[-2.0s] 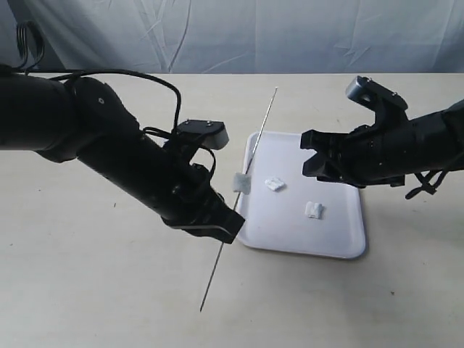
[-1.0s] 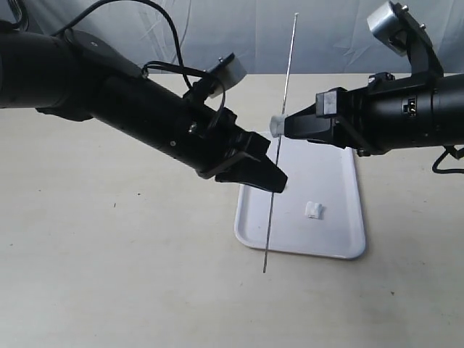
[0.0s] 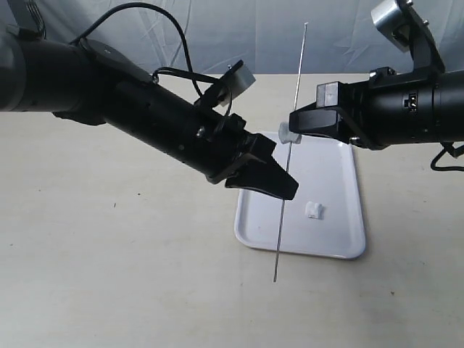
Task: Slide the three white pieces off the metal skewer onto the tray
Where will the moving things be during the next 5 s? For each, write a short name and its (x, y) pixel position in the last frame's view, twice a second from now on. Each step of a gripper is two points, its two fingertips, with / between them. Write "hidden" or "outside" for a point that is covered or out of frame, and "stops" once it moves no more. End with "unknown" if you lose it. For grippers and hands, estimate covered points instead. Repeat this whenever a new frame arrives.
metal skewer: (290, 152) (291, 152) (295, 152) (296, 151) (297, 172) (290, 209) (276, 223) (252, 206) (227, 188) (235, 177) (263, 178)
white piece: (289, 133) (292, 134) (295, 133) (298, 129) (301, 123) (312, 109) (317, 114) (316, 146) (315, 178) (318, 184) (319, 184)
robot's left gripper: (296, 192)/(297, 192) (297, 193)/(298, 193) (301, 191)/(302, 191) (300, 188)/(301, 188) (308, 208)/(309, 209) (299, 246)/(301, 246) (281, 278)/(282, 278) (230, 245)/(231, 245) (217, 222)/(218, 223) (231, 206)/(232, 206) (260, 215)/(261, 216)
robot's right gripper: (282, 123)/(294, 127) (278, 121)/(299, 128) (280, 122)/(298, 127) (286, 121)/(294, 124) (290, 116)/(298, 119) (300, 105)/(309, 108) (309, 71)/(317, 75) (309, 134)/(317, 136) (313, 180)/(320, 183) (310, 169)/(328, 177) (317, 109)/(337, 115)

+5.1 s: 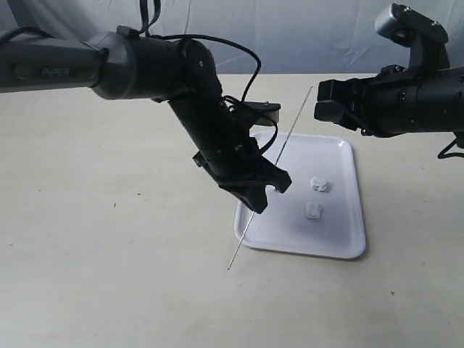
metal skewer: (270, 178) (284, 160) (284, 206) (283, 241) stops
white piece: (319, 184) (319, 184) (330, 189) (338, 192) stops
robot's left gripper: (263, 210)/(264, 210) (279, 191)/(280, 192) (271, 204)/(280, 206) (252, 152)/(256, 154) (188, 94)/(188, 94) (80, 139)/(80, 139) (47, 202)/(48, 202) (9, 185)/(10, 185) outside outside outside
robot's right gripper: (315, 112)/(336, 118) (319, 102)/(340, 107) (320, 95)/(341, 100) (325, 84)/(347, 88) (343, 95)/(343, 95) (391, 128)/(391, 128) (425, 181)/(425, 181) outside outside outside outside

